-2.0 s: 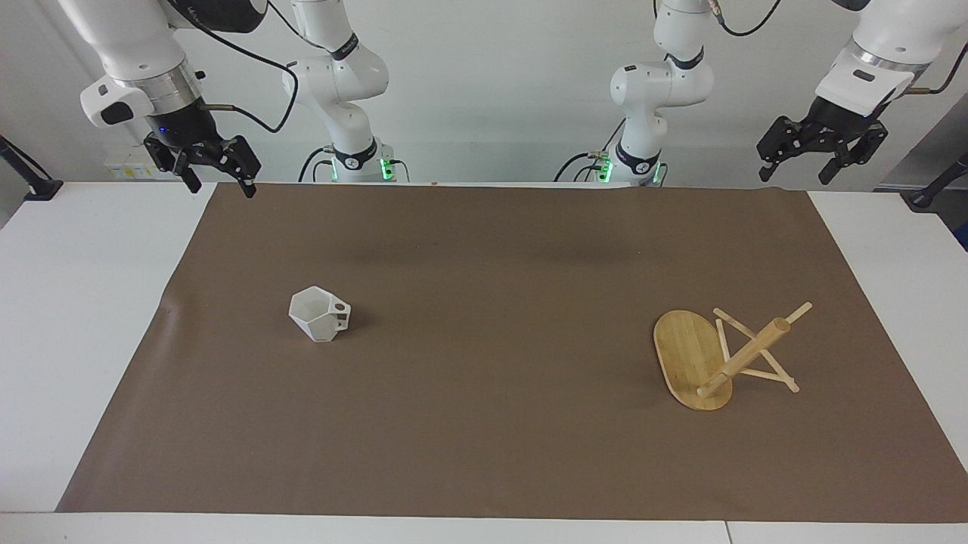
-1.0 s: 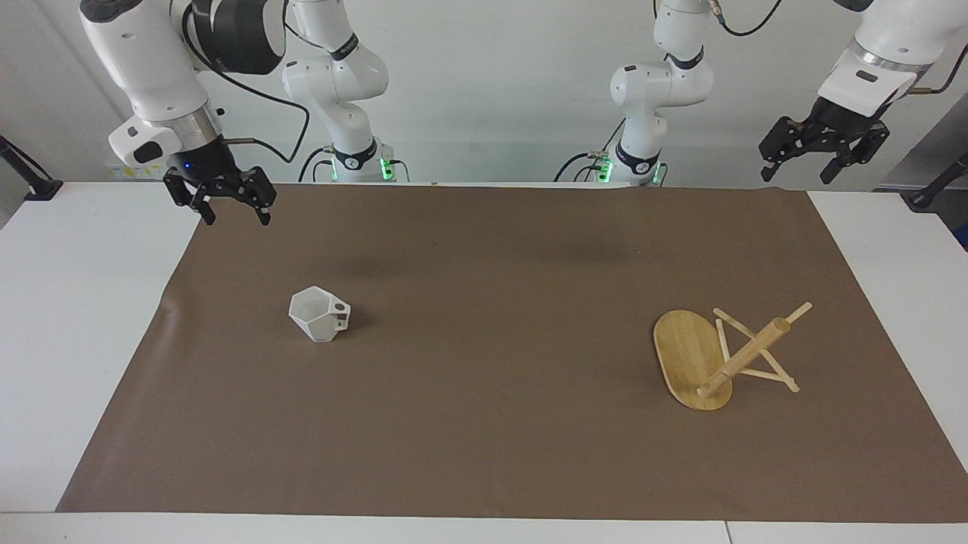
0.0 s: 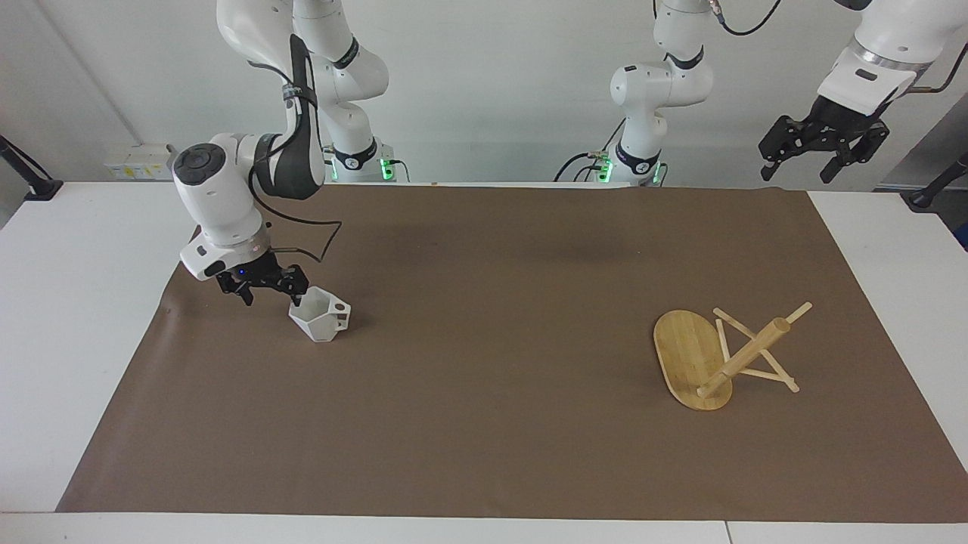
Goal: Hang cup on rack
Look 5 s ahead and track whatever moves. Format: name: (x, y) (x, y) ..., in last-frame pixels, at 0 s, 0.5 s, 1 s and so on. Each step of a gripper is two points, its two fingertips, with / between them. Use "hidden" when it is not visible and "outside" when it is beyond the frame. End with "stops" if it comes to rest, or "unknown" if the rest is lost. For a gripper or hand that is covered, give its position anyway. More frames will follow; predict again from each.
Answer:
white hexagonal cup: (318, 314) (318, 314) (318, 314) (316, 316) (331, 310) (364, 293) (445, 258) (515, 219) (556, 206) (569, 197) (584, 183)
robot's left gripper: (769, 176)/(825, 177) (769, 176)/(825, 177) (769, 176)/(824, 177) (768, 176)/(823, 178) (766, 177)/(822, 178) (766, 176)/(822, 177) (753, 175)/(807, 180) (726, 181)/(777, 194) (684, 176)/(737, 203) (658, 169)/(697, 206) (618, 165)/(648, 202)
robot's right gripper: (252, 302)/(296, 303) (259, 309)/(302, 310) (264, 313)/(300, 313) (288, 316)/(295, 316) (294, 315)/(296, 315) (338, 295)/(340, 295) (415, 267)/(416, 266) (487, 233)/(488, 232) (530, 221)/(531, 220) (538, 215)/(540, 213) (557, 201)/(558, 199)

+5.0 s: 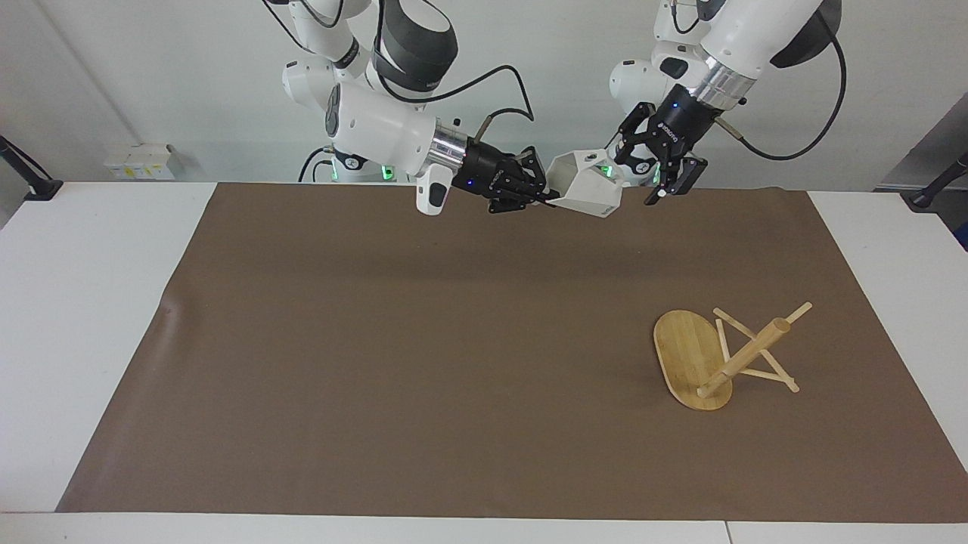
white hexagonal cup: (584, 183) (587, 181) (587, 181) (586, 182) (582, 182) (578, 182) (574, 183) (579, 186) (614, 208) (638, 226) (640, 245)
robot's left gripper: (619, 165)/(649, 202) (607, 174)/(634, 210) (601, 181)/(628, 218) (590, 181)/(614, 217) (585, 186)/(604, 214) (583, 185)/(603, 213) (579, 184)/(599, 212) (580, 185)/(600, 213) (623, 203)/(647, 230) (637, 211)/(669, 232) (631, 223)/(666, 239)
robot's right gripper: (556, 201)/(558, 200) (560, 199)/(561, 197) (559, 200)/(560, 198) (558, 201)/(559, 199) (555, 202)/(557, 201) (554, 204)/(557, 200) (540, 213)/(568, 182) (445, 262)/(486, 236) (322, 272)/(371, 260) (250, 253)/(299, 250) (215, 229)/(265, 229)

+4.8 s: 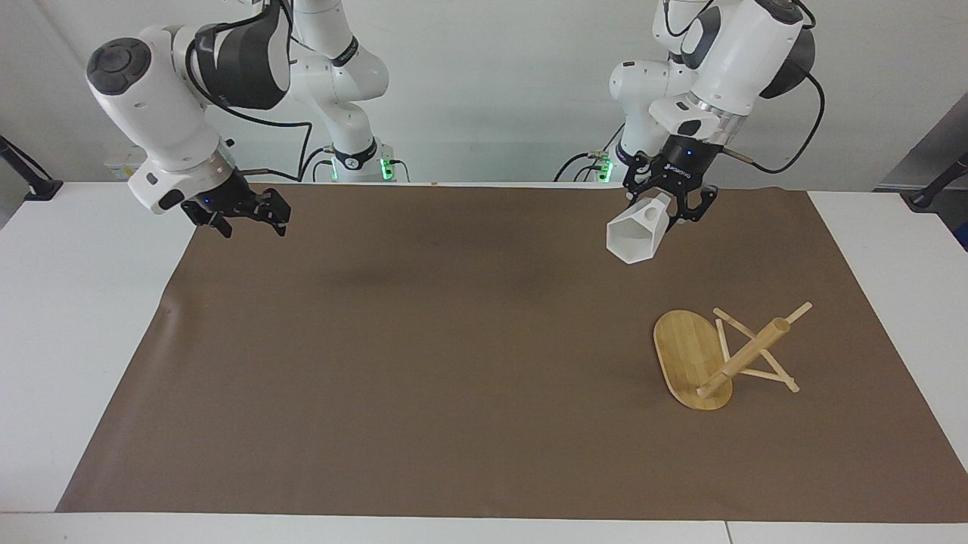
white hexagonal cup: (637, 231) (646, 274) (666, 297) (683, 319) (688, 327) (698, 329) (700, 333) (705, 335) (708, 335) (708, 337) (723, 340)
robot's left gripper: (630, 213)/(665, 230) (634, 257)/(671, 272) (642, 296)/(679, 309) (665, 303)/(703, 314) (665, 312)/(702, 322) (669, 316)/(705, 324) (667, 319)/(702, 327) (672, 322)/(704, 327) (672, 323)/(701, 327) (672, 324)/(701, 327) (686, 326)/(714, 329)
robot's right gripper: (230, 234)/(280, 232) (197, 220)/(247, 222) (188, 212)/(238, 215) (204, 216)/(255, 217) (197, 212)/(248, 214) (191, 218)/(243, 220) (188, 221)/(240, 225) (182, 227)/(235, 231) (182, 227)/(235, 231) (194, 219)/(246, 223) (199, 214)/(250, 217)

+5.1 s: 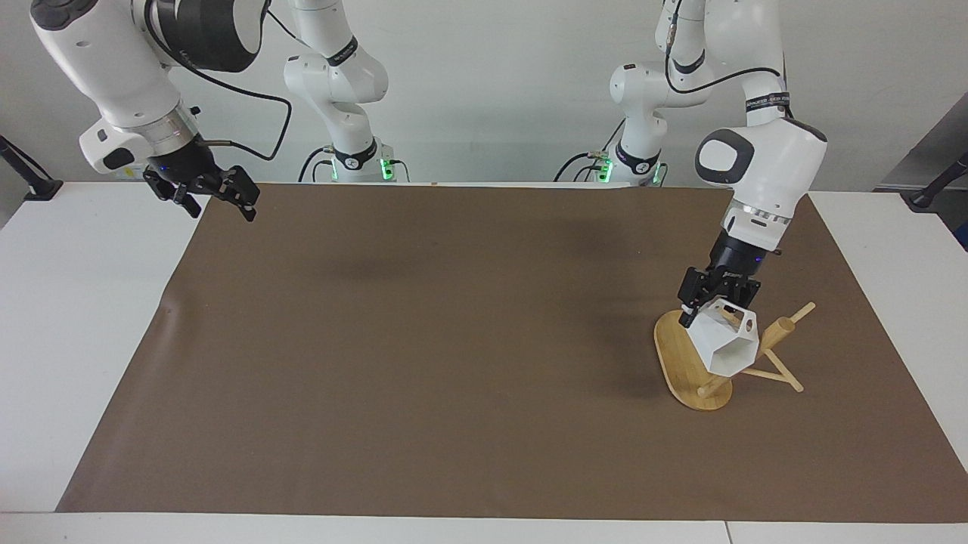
robot's left gripper: (688, 326)/(715, 329) (687, 326)/(715, 328) (686, 321)/(723, 325) (710, 299)/(752, 305) (745, 240)/(798, 244) (741, 209)/(795, 214) (716, 191)/(769, 198) (743, 173)/(796, 179) (759, 157)/(814, 161) stops

